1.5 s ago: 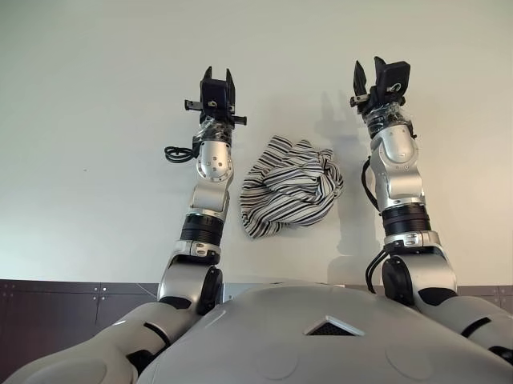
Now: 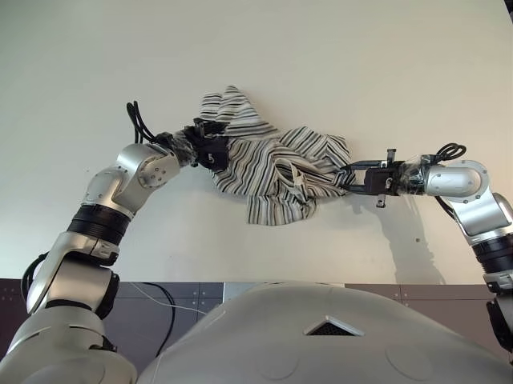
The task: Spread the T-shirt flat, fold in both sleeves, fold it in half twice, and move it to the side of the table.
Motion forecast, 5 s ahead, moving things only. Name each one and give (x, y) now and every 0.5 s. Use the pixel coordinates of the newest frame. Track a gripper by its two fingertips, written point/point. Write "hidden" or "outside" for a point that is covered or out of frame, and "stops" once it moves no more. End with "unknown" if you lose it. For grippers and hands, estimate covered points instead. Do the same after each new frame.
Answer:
black and white striped T-shirt: (274, 161) (268, 153) (268, 153) (271, 158) (273, 160) (274, 162) (275, 157) (274, 149) (271, 141) (274, 145) (274, 146)
left gripper: (229, 123)/(232, 139) (254, 97)/(259, 114) (255, 206)/(255, 218) (220, 200)/(219, 213) (216, 204)/(213, 218) (212, 209)/(208, 223) (212, 186)/(208, 197) (208, 160)/(204, 168) (196, 142)/(191, 152) (198, 155)/(193, 164) (199, 154)/(195, 163)
right gripper: (341, 186)/(341, 167) (346, 178)/(349, 160) (340, 177)/(344, 157) (353, 176)/(356, 158) (357, 186)/(361, 169) (362, 196)/(366, 179) (356, 199)/(357, 178) (351, 196)/(350, 171) (352, 182)/(350, 158) (350, 189)/(347, 172) (352, 194)/(345, 180)

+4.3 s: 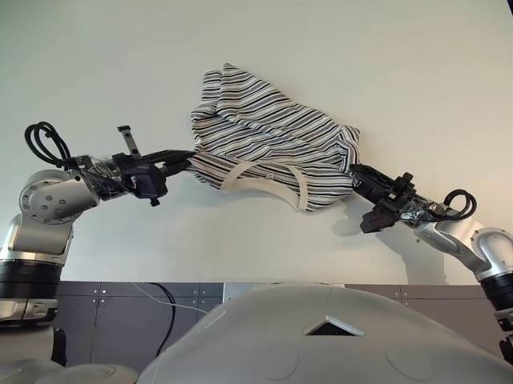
black and white striped T-shirt: (273, 145) (274, 146) (277, 126) (289, 34) (293, 42) (297, 4) (297, 59) (298, 113) (298, 168) (299, 169) (294, 171)
left gripper: (197, 152)/(192, 162) (198, 158)/(194, 166) (200, 150)/(196, 160) outside outside outside outside outside (221, 233)/(218, 243) (223, 187)/(225, 204) (211, 185)/(212, 201)
right gripper: (351, 184)/(350, 165) (348, 198)/(342, 183) (356, 190)/(348, 178) outside outside outside outside outside (390, 226)/(385, 214) (385, 178)/(388, 164) (393, 170)/(398, 156)

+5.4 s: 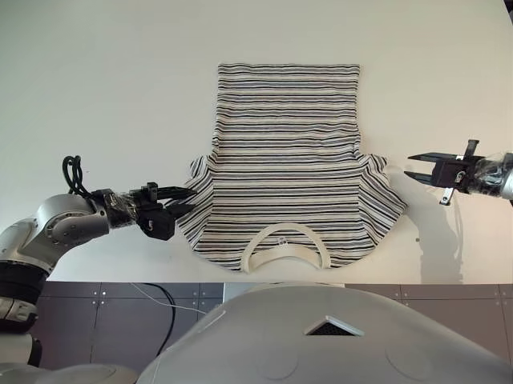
left gripper: (198, 192)/(196, 206) (194, 191)/(196, 203) (185, 197)/(188, 206) (175, 204)/(179, 208) (188, 190)/(193, 194) (234, 202)/(236, 207) (245, 214)/(247, 225) (227, 181)/(232, 191) (237, 161)/(242, 171) (235, 167)/(240, 176) (230, 175)/(236, 185)
right gripper: (403, 172)/(407, 158) (419, 161)/(427, 148) (441, 157)/(451, 147) (462, 153)/(476, 146) (458, 157)/(472, 151) (445, 155)/(460, 148) (438, 151)/(451, 145) (414, 184)/(425, 178) (401, 191)/(413, 185) (401, 196)/(410, 189) (401, 201)/(408, 195)

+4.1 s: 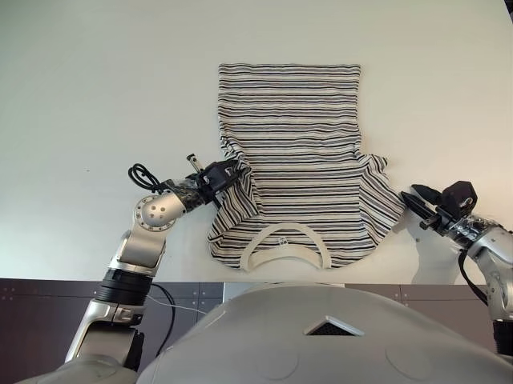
left gripper: (239, 159)/(244, 169) (234, 168)/(240, 177) (229, 176)/(236, 186) (224, 185)/(232, 194) (225, 184)/(232, 194) (226, 184)/(233, 194) (227, 184)/(233, 194) (228, 182)/(235, 193) (221, 180)/(227, 191) (214, 178)/(220, 189) (212, 239)/(206, 260)
right gripper: (400, 191)/(411, 185) (401, 196)/(409, 190) (402, 201)/(407, 195) (402, 206)/(406, 201) (406, 205)/(409, 201) (407, 199)/(410, 195) (407, 192)/(410, 189) (360, 193)/(366, 189) (371, 188)/(376, 183) (382, 183)/(387, 178) (399, 186)/(406, 181)

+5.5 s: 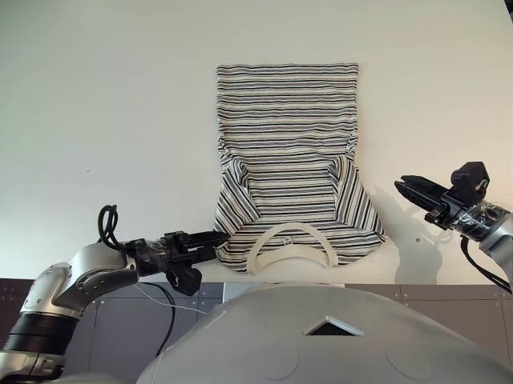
black and white striped T-shirt: (291, 170) (291, 170) (290, 170) (289, 169) (296, 182) (301, 157) (300, 131) (296, 129) (295, 129) (305, 133) (322, 157)
left gripper: (230, 236)/(223, 253) (227, 242)/(223, 247) (226, 239)/(221, 245) (223, 235)/(219, 240) (213, 239)/(208, 248) (215, 148)/(214, 160) (229, 79)/(232, 90) (226, 84)/(232, 94) (232, 84)/(238, 93) (273, 69)/(280, 93) (293, 111)/(296, 137)
right gripper: (394, 182)/(401, 177) (390, 239)/(393, 223) (377, 236)/(378, 221) (374, 237)/(372, 226) (399, 246)/(396, 238) (406, 159)/(404, 148) (388, 97)/(391, 85) (374, 105)/(385, 88) (350, 109)/(363, 82) (352, 125)/(357, 95) (339, 179)/(333, 149)

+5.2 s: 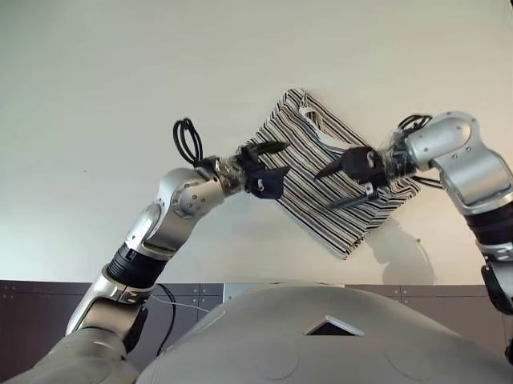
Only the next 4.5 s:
black and white striped T-shirt: (329, 172) (328, 165) (320, 154) (277, 143) (276, 144) (276, 144) (276, 144) (276, 144) (275, 145) (297, 176)
left gripper: (290, 144)/(291, 166) (283, 159)/(283, 178) (271, 145)/(271, 163) (236, 117)/(232, 132) (244, 166)/(242, 184) (247, 202)/(245, 218) (250, 207)/(247, 220) (256, 206)/(253, 215) (256, 208)/(253, 214) (254, 222)/(250, 231)
right gripper: (325, 208)/(314, 177) (328, 142)/(327, 112) (343, 122)/(354, 97) (349, 178)/(348, 150) (338, 204)/(335, 178) (338, 199)/(331, 173) (336, 199)/(327, 172) (336, 196)/(328, 174) (335, 193)/(329, 184) (370, 207)/(365, 193)

